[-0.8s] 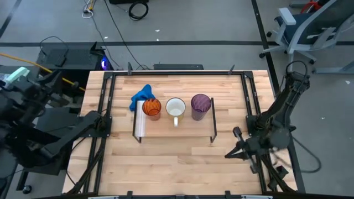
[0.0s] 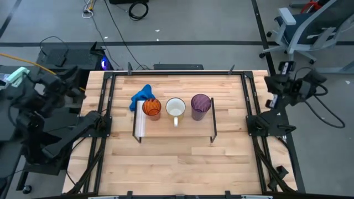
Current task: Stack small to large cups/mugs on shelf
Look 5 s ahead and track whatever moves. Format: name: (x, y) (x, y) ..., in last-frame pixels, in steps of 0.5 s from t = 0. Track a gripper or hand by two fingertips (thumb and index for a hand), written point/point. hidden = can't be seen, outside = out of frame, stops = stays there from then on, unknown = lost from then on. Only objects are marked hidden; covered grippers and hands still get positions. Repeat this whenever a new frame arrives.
robot's left gripper: (77, 65)/(80, 67) (51, 75)/(55, 77) (73, 78)/(76, 80) (84, 80)/(86, 82) (103, 78)/(106, 80) (113, 76)/(115, 78) (118, 79)/(120, 80) (121, 81)/(123, 82) stops
robot's right gripper: (265, 81)/(265, 80) (273, 80)/(273, 80) (253, 110)/(253, 109) (256, 108)/(256, 107) (241, 122)/(240, 121) (234, 129)/(233, 128) (230, 132)/(230, 132) stops

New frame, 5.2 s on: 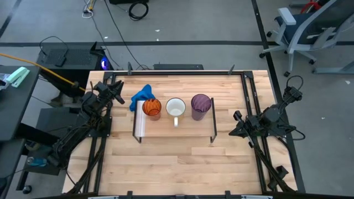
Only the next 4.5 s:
human hand: outside outside outside outside outside outside (1, 194)/(4, 191) (0, 190)/(3, 186) (0, 187)/(3, 181) (0, 187)/(3, 181)

